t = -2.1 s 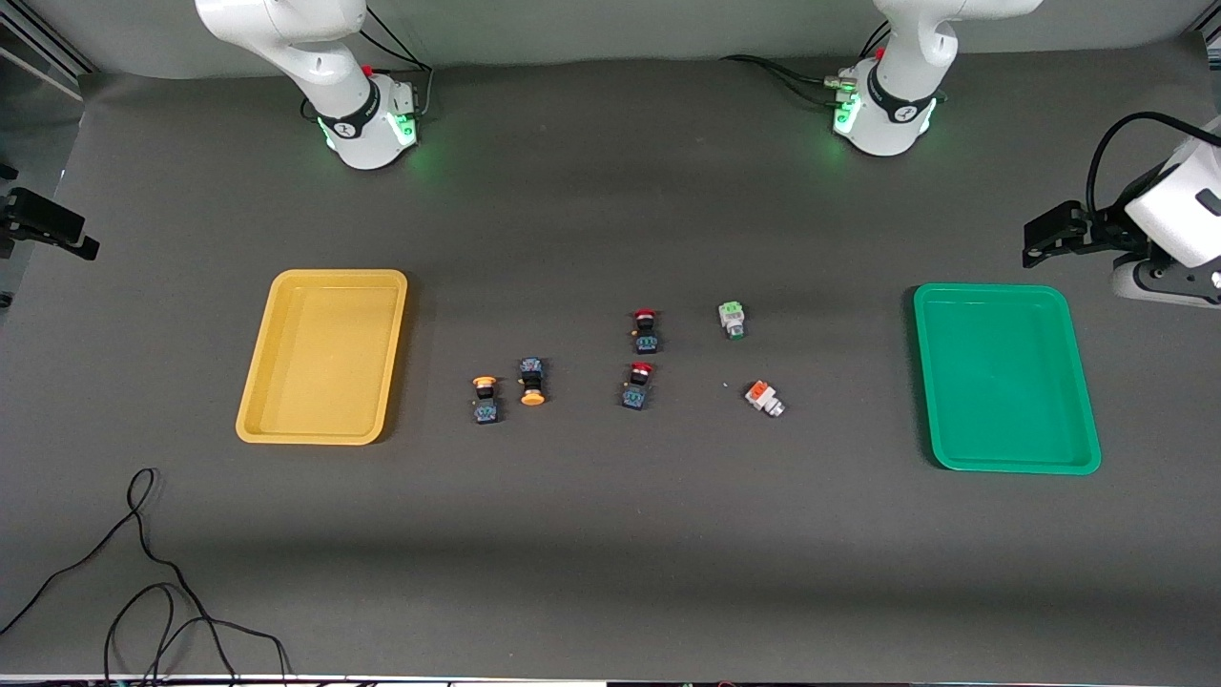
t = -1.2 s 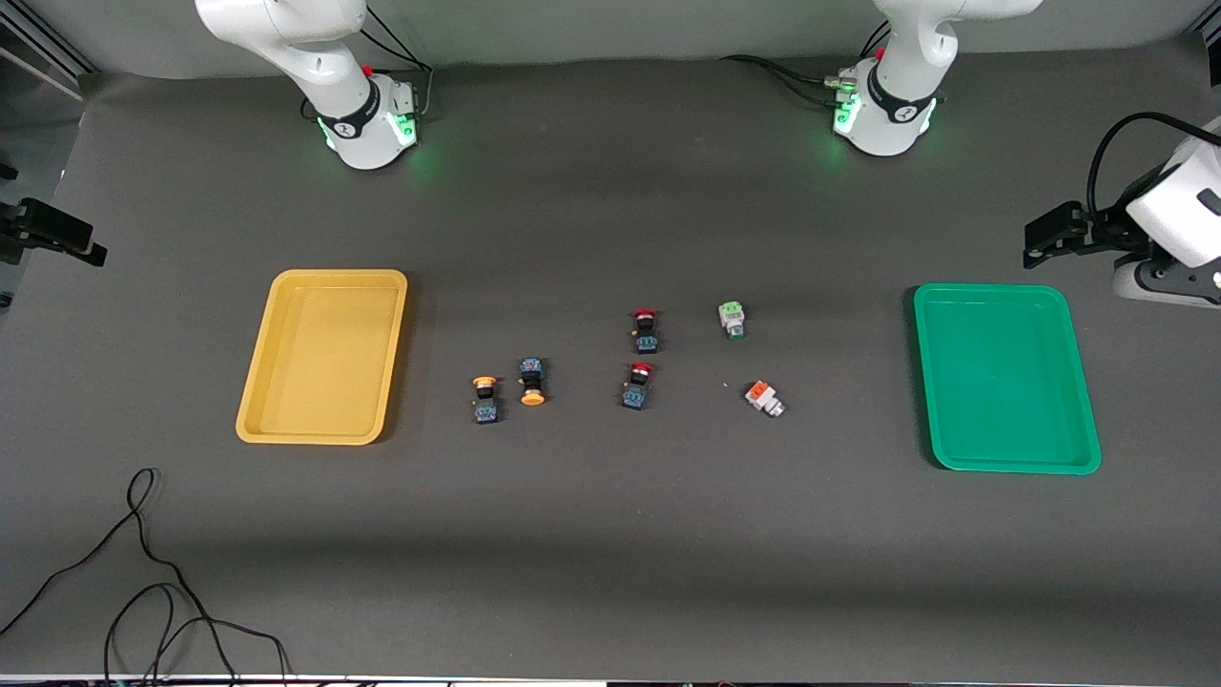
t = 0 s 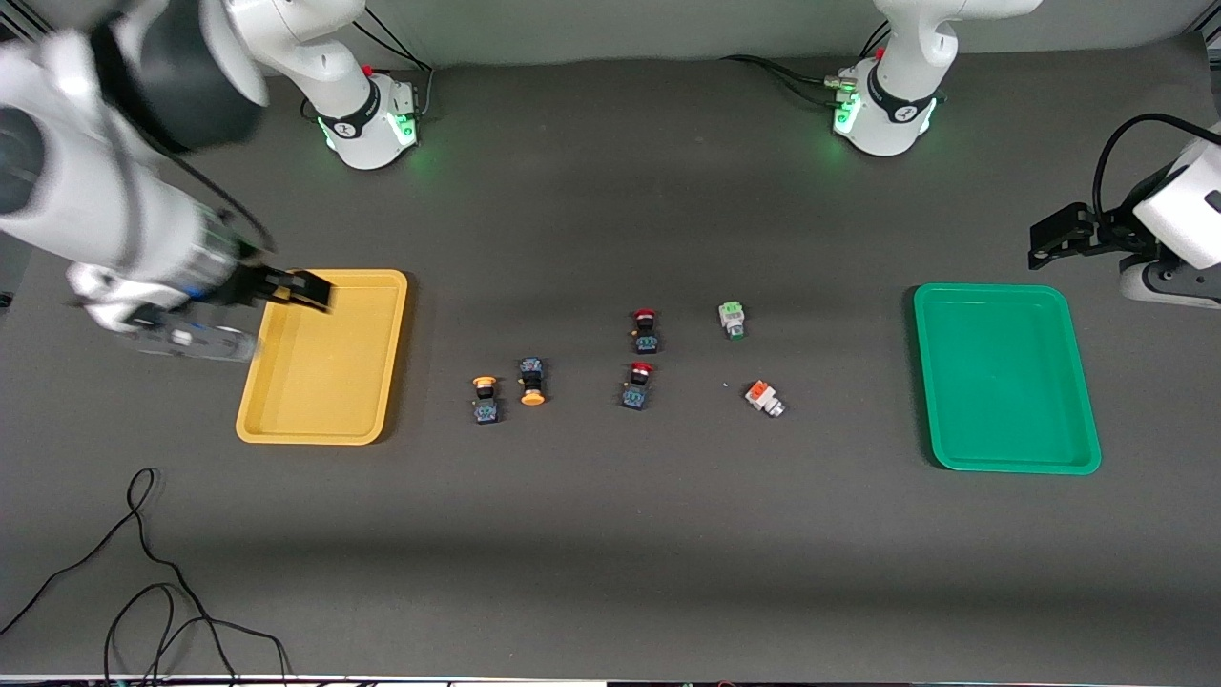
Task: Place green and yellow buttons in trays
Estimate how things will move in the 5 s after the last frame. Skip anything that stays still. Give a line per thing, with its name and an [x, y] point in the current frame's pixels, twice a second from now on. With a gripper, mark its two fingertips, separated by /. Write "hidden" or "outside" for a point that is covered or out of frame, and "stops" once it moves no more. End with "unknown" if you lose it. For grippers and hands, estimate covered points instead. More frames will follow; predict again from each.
yellow-capped black button: [485, 399] [485, 399] [485, 399] [486, 399] [480, 402] [402, 394] [261, 375] [270, 372] [293, 374] [305, 376] [305, 376]
green and white button: [731, 319] [731, 319] [731, 319] [731, 319] [731, 319] hidden hidden hidden hidden [1034, 357] [971, 387]
robot's left gripper: [1034, 262]/[1119, 271] [968, 266]/[1048, 272] [763, 235]/[830, 232] [718, 248]/[778, 246] [709, 300]/[759, 297] [711, 316]/[750, 312] [724, 330]/[745, 328] [761, 303]/[787, 297] [974, 317]/[1002, 313] [1005, 364]/[1031, 363] [961, 384]/[985, 384]
robot's right gripper: [258, 300]/[326, 307] [371, 354]/[429, 359] [445, 385]/[495, 389] [454, 401]/[500, 405] [464, 409]/[486, 411] [401, 403]/[425, 407] [242, 380]/[268, 380] [262, 379]/[285, 378] [279, 382]/[301, 382] [285, 384]/[323, 382] [313, 385]/[360, 385]

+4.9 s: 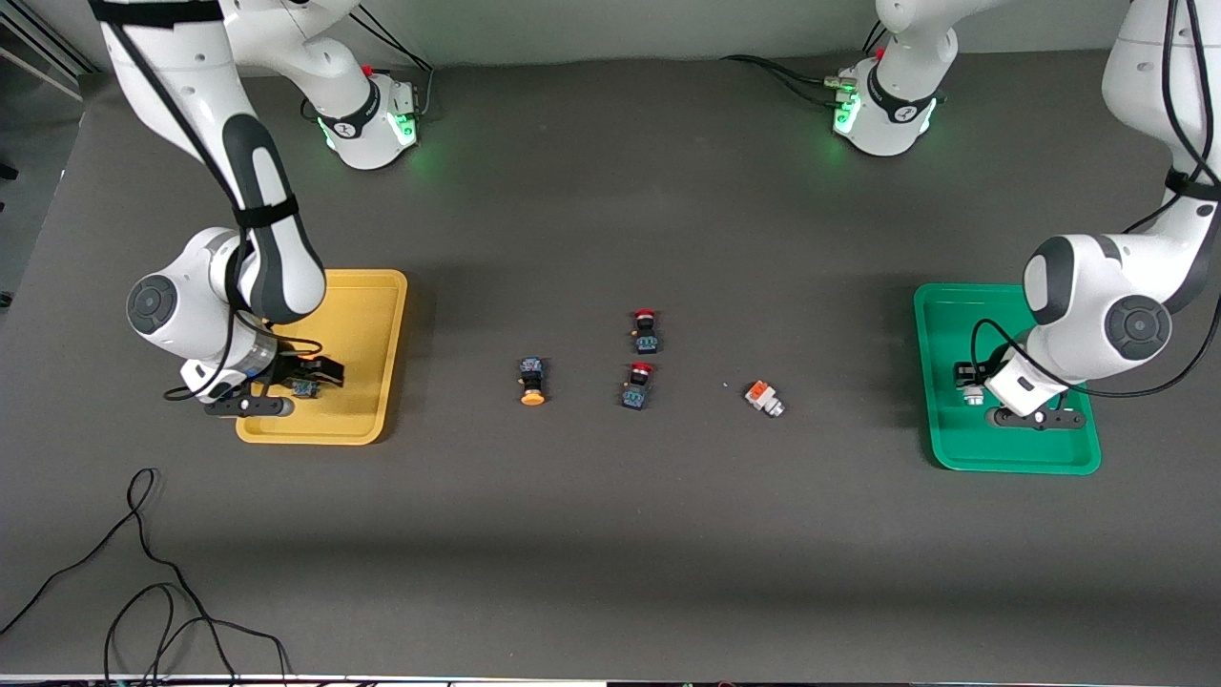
yellow-capped black button: [532, 380] [532, 380] [532, 380] [533, 380] [537, 383] [497, 377] [389, 366] [327, 376] [348, 374] stops
white and orange button: [765, 397] [765, 397] [765, 397] [765, 397] hidden hidden hidden [936, 371] [1099, 356] [1034, 372] [1033, 374]
robot's left gripper: [961, 382]/[984, 383] [995, 373]/[1053, 374] [942, 375]/[1004, 370] [800, 394]/[847, 362] [742, 397]/[778, 361] [749, 406]/[773, 381] [773, 410]/[790, 395] [918, 364]/[945, 356] [1087, 348]/[1114, 347] [1023, 367]/[1046, 368] [1024, 372]/[1064, 373]
robot's right gripper: [293, 384]/[340, 383] [386, 384]/[435, 392] [477, 388]/[526, 400] [506, 377]/[553, 386] [512, 384]/[545, 390] [494, 386]/[512, 388] [378, 380]/[398, 379] [316, 390]/[335, 387] [338, 389]/[356, 386] [339, 392]/[364, 388] [314, 389]/[365, 381]

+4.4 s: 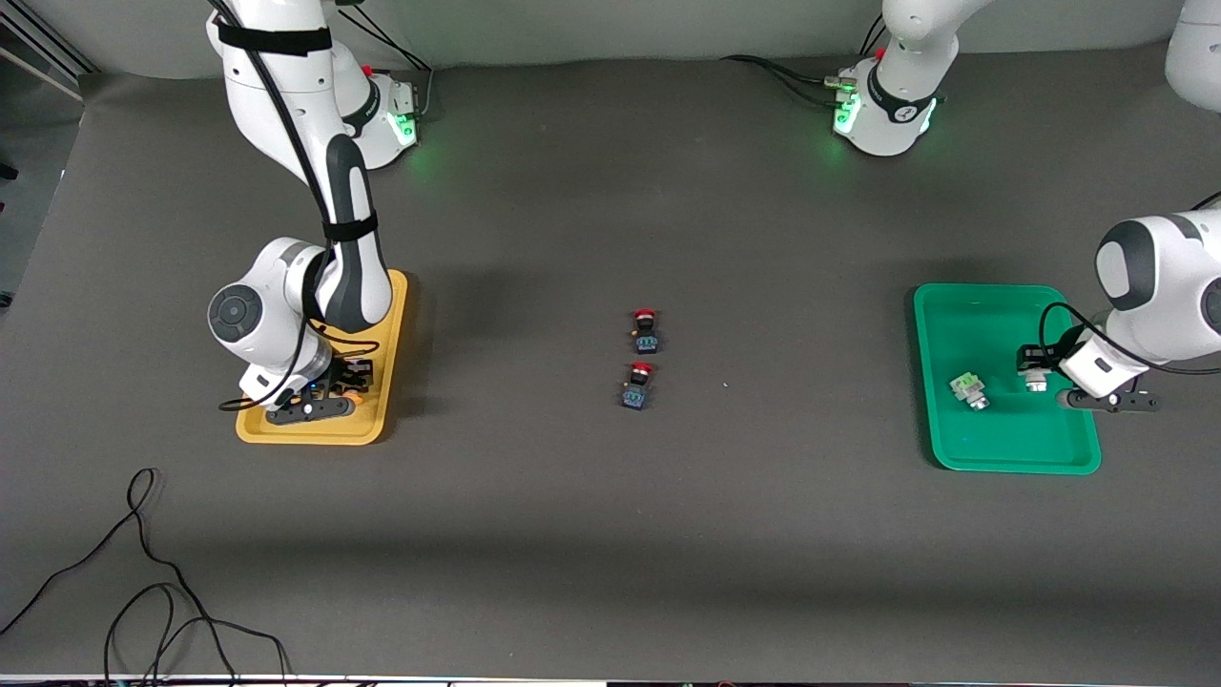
robot's left gripper: [1024, 366]/[1047, 367] [1022, 372]/[1058, 373] [1095, 351]/[1161, 350] [1105, 291]/[1183, 293] [1032, 271]/[1113, 277] [1021, 263]/[1103, 271] stops
robot's right gripper: [340, 391]/[362, 388] [321, 389]/[371, 382] [216, 356]/[275, 348] [99, 270]/[178, 265] [75, 258]/[158, 256] [76, 259]/[160, 256] [56, 280]/[137, 279] [41, 284]/[121, 282] [35, 288]/[115, 285] [26, 290]/[106, 286] [22, 276]/[103, 271]

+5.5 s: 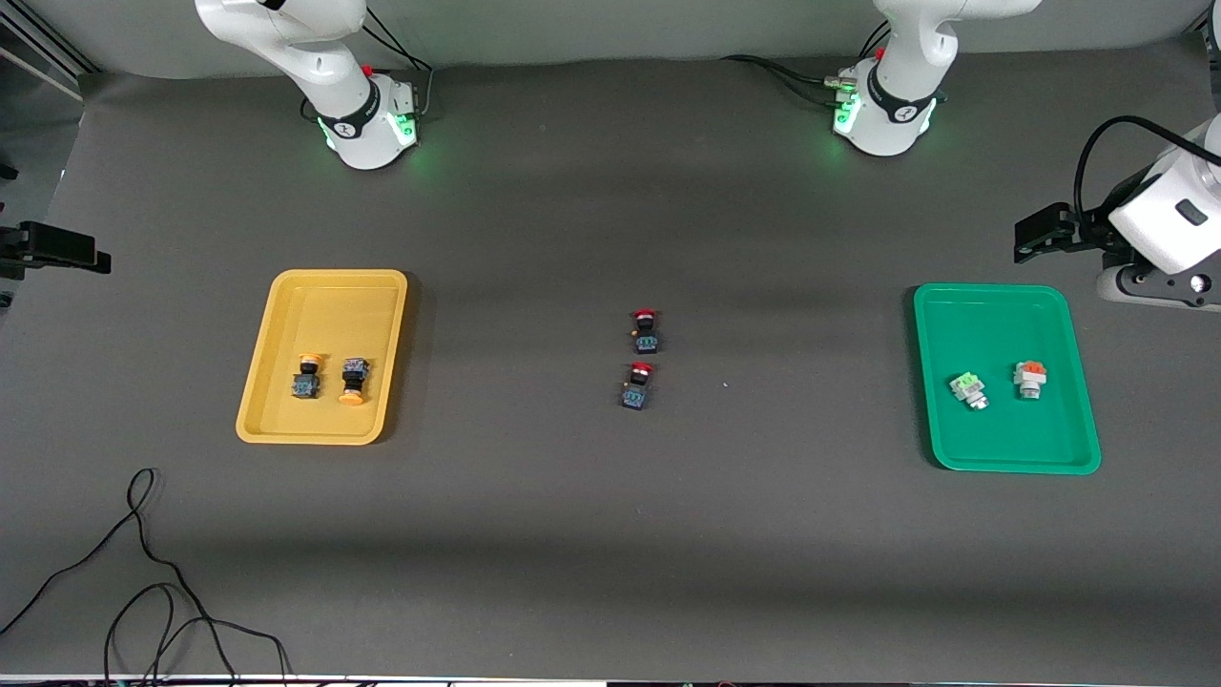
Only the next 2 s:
robot's right gripper: [27, 270]/[107, 265] [44, 257]/[122, 252] [40, 249]/[120, 245] [40, 261]/[120, 258] [48, 259]/[128, 255]

